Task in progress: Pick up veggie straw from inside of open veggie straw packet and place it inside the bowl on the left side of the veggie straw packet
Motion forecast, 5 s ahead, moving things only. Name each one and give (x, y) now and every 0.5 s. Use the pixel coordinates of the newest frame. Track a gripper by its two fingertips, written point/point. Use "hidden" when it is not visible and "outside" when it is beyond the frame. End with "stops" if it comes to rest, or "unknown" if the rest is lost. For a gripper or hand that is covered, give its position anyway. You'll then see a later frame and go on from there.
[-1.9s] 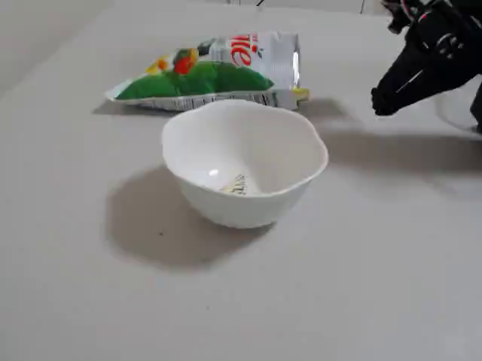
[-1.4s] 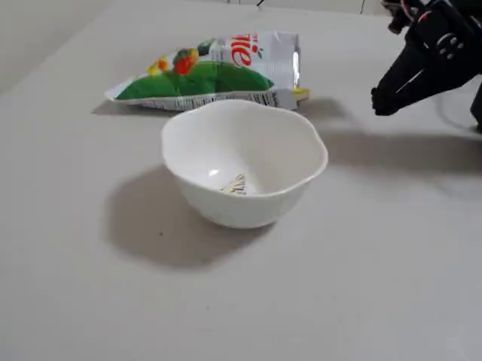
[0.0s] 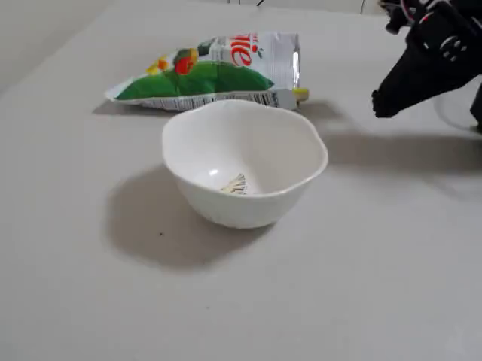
yellow veggie straw: (287, 90) (287, 90) (287, 90) (276, 86) (276, 87) (276, 87) (276, 87) (276, 87) (276, 86) (274, 83) (273, 79)
veggie straw packet: (219, 77) (219, 77) (219, 77) (208, 75) stops
black gripper: (374, 106)/(379, 115) (345, 71)/(346, 77) (297, 58)/(300, 65) (279, 73)/(282, 80) (279, 80)/(284, 86) (285, 71)/(288, 77) (279, 74)/(285, 81) (276, 76)/(283, 85) (278, 77)/(284, 87) (280, 79)/(286, 87) (282, 80)/(287, 87)

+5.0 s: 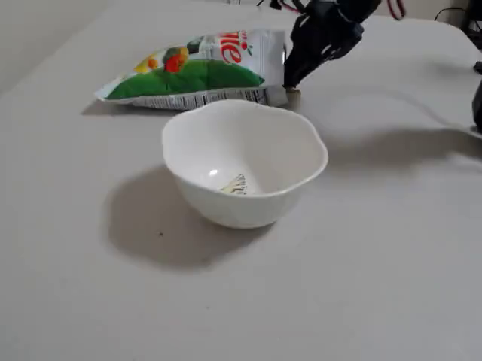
yellow veggie straw: (273, 79) (299, 60) (325, 42) (350, 26) (324, 29) (269, 116) (249, 168) (250, 185) (251, 195) stops
black gripper: (282, 80)/(287, 87) (304, 62)/(310, 69) (328, 45)/(334, 53) (356, 30)/(362, 39) (333, 36)/(338, 46) (278, 90)/(284, 102) outside outside outside (401, 23)/(403, 33) (387, 77)/(392, 87)

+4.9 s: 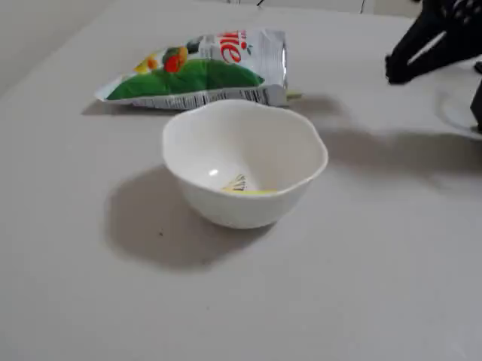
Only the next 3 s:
black gripper: (388, 72)/(392, 82) (384, 94)/(391, 105) (383, 99)/(390, 110) stops

